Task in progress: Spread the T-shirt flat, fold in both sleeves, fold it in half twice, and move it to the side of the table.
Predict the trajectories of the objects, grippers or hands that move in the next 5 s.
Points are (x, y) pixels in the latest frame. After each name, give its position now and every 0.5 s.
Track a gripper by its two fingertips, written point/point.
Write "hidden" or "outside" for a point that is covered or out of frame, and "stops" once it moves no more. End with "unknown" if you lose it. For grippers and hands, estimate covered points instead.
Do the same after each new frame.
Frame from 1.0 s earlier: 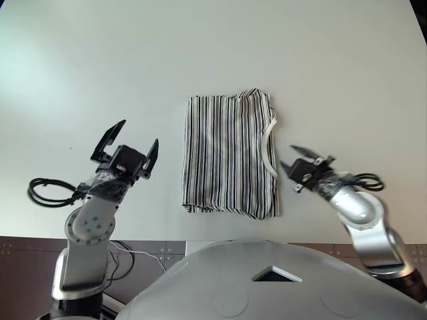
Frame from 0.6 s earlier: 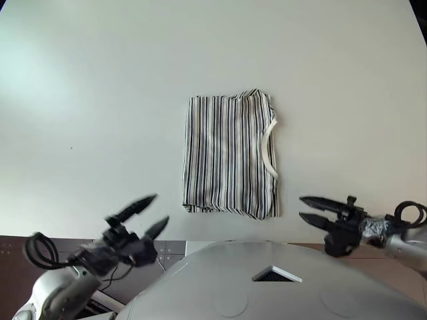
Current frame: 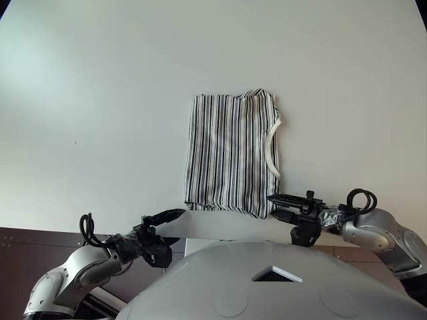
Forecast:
striped T-shirt: (234, 154) (235, 154) (231, 155) (231, 155) (231, 155) (231, 155) (231, 154) (236, 148) (238, 143) (237, 140) (236, 138)
left gripper: (185, 211)/(180, 238) (175, 208)/(174, 237) (169, 188)/(161, 218) (189, 187)/(188, 211) (194, 182)/(190, 207) (197, 197)/(194, 208) (195, 201)/(194, 205) (193, 146)/(191, 150) (181, 111)/(177, 115) (164, 99)/(154, 103) (146, 86)/(131, 92)
right gripper: (267, 197)/(270, 213) (291, 198)/(291, 213) (283, 200)/(282, 213) (280, 190)/(283, 204) (267, 197)/(271, 212) (265, 202)/(268, 211) (263, 203)/(267, 209) (279, 145)/(280, 151) (276, 119)/(274, 125) (256, 124)/(250, 130) (236, 128)/(227, 135)

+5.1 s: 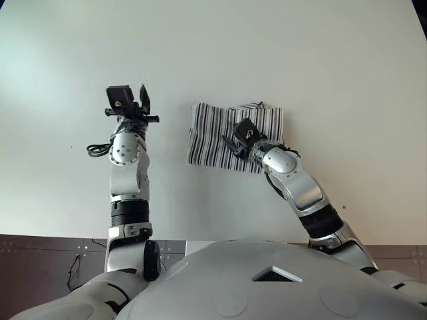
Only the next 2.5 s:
striped T-shirt: (236, 137) (363, 108) (374, 109) stops
left gripper: (143, 84)/(127, 89) (103, 69)/(89, 79) (69, 14)/(52, 25) outside outside outside
right gripper: (232, 129)/(222, 136) (366, 92)/(355, 99) outside outside outside outside

